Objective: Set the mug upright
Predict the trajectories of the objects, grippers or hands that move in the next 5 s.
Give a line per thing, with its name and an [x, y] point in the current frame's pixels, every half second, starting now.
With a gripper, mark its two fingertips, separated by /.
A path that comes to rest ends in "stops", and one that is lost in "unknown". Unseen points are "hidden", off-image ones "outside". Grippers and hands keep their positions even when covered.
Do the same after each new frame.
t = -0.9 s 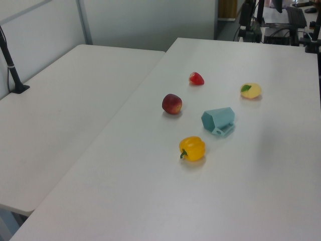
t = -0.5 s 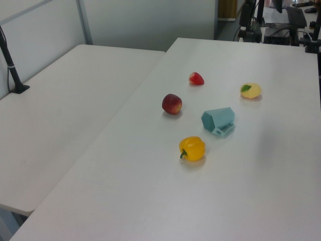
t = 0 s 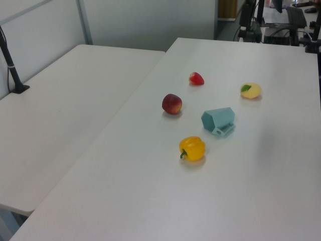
light blue hexagonal mug: [219, 121] [219, 121] [219, 121] [219, 121] [219, 121] [219, 121] [219, 121] [220, 120] [222, 117] [223, 108] [225, 92]
gripper: [246, 29]/[241, 37] [248, 28]/[242, 35] [249, 32]/[239, 41] [231, 62]/[217, 75] [216, 83]/[199, 96] [212, 101]/[195, 116] [214, 106]/[199, 122] [225, 102]/[212, 119] [227, 106]/[222, 115] [227, 104]/[226, 106] [228, 84]/[228, 86]

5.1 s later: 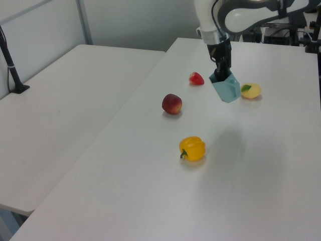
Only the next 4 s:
light blue hexagonal mug: [226, 87] [227, 87] [230, 95] [228, 102] [227, 105] stops
gripper: [227, 82]/[227, 84] [225, 84]/[225, 85] [224, 92]/[225, 93] [222, 102]/[223, 103] [220, 100]/[223, 106] [214, 74]/[217, 84] [229, 40]/[225, 47] [251, 28]/[240, 35] [252, 23]/[247, 30]

